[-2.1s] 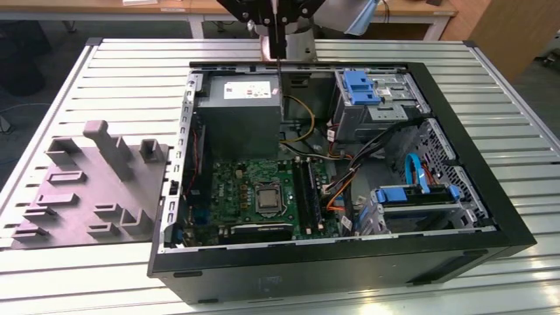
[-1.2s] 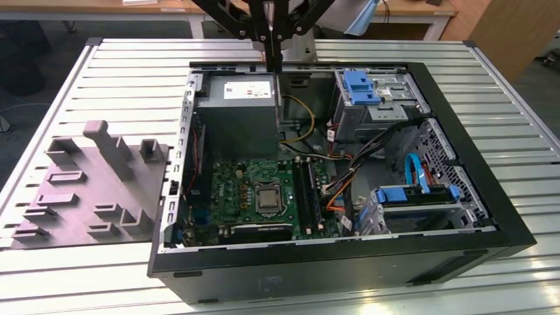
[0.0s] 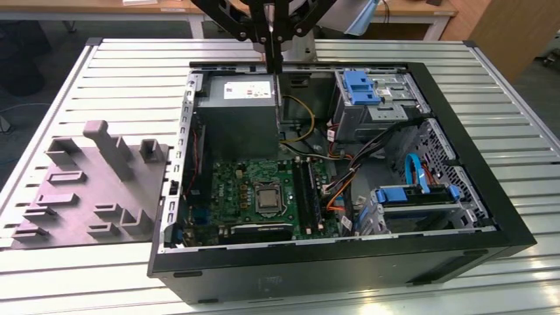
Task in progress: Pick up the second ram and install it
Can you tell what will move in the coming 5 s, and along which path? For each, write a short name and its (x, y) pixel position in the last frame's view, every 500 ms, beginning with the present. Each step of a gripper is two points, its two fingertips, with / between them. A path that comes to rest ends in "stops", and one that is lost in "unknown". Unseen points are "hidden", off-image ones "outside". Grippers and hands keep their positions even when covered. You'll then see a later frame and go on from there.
RAM stick: (276, 83) (276, 83) (276, 83) (273, 84) (270, 85) (270, 86) (271, 88) (275, 93) (278, 99) (282, 104) (285, 108)
gripper: (276, 79)/(274, 79) (276, 78)/(274, 79) (276, 79)/(274, 79) (276, 79)/(274, 79) (272, 81)/(270, 81) (270, 81)/(268, 81) (272, 84)/(270, 84) (275, 89)/(273, 89) (277, 94)/(276, 95) (281, 99)/(279, 99) (283, 103)/(281, 103)

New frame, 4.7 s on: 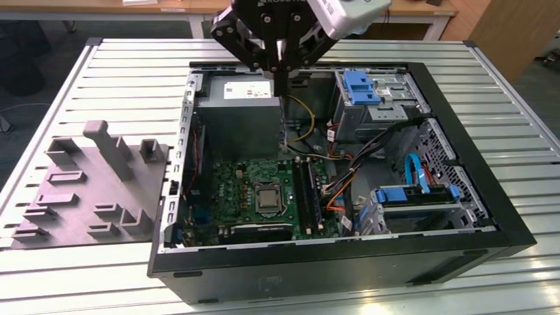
RAM stick: (283, 106) (286, 109) (289, 114) (291, 120) (293, 124) (296, 129) (297, 134) (297, 138) (297, 143) (296, 147) (296, 151)
gripper: (282, 101)/(280, 101) (285, 104)/(283, 104) (288, 108)/(286, 109) (289, 113)/(288, 114) (291, 118)/(290, 119) (294, 123)/(293, 123) (295, 128)/(294, 128) (295, 132)/(294, 132) (295, 136)/(294, 136) (295, 140)/(294, 141) (294, 145)/(293, 145)

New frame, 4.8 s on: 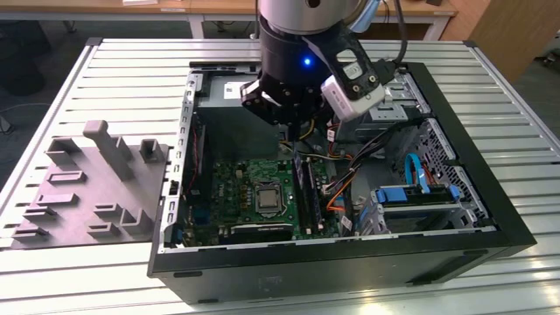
RAM stick: (296, 150) (295, 154) (295, 157) (294, 161) (294, 164) (293, 167) (293, 169) (292, 172) (292, 175) (293, 178) (297, 180)
gripper: (295, 143)/(293, 143) (294, 147)/(293, 147) (294, 151)/(293, 151) (293, 154)/(292, 154) (293, 157)/(292, 157) (292, 160)/(291, 160) (292, 163)/(291, 163) (292, 166)/(291, 166) (293, 169)/(292, 169) (293, 172)/(292, 172) (297, 174)/(296, 174)

